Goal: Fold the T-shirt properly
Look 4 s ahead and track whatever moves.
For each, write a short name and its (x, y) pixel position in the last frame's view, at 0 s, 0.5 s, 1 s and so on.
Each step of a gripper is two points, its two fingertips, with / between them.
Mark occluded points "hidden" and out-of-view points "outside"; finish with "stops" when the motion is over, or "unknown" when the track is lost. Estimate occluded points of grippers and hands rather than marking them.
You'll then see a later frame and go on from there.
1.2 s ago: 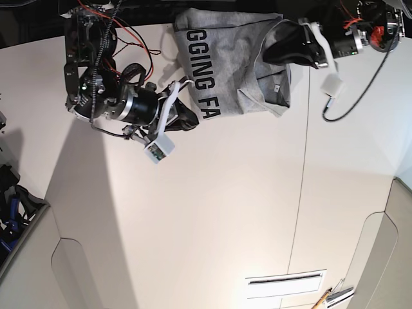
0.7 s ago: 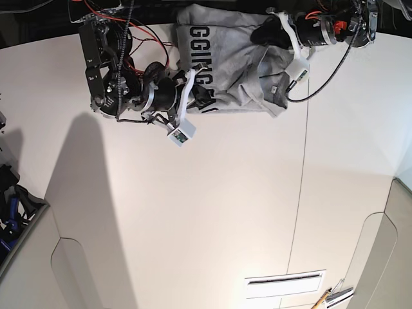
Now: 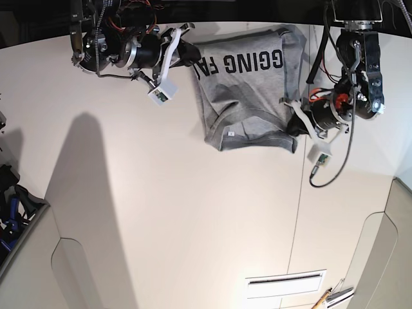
grey T-shirt with black lettering: (250, 89) (251, 92) (248, 91) (204, 95) (133, 102) (63, 109) (49, 111) stops
robot's left gripper: (282, 131)/(281, 131) (333, 171)/(332, 171) (346, 148)/(345, 148) (343, 146)/(342, 146) (343, 146)/(342, 146) (343, 147)/(342, 147) (393, 134)/(392, 134) (395, 26)/(394, 26) outside
robot's right gripper: (190, 64)/(190, 64) (223, 100)/(223, 100) (260, 103)/(260, 103) (176, 106)/(175, 106) (72, 111)/(72, 111) (51, 153)/(51, 154) (63, 134)/(63, 134) outside outside

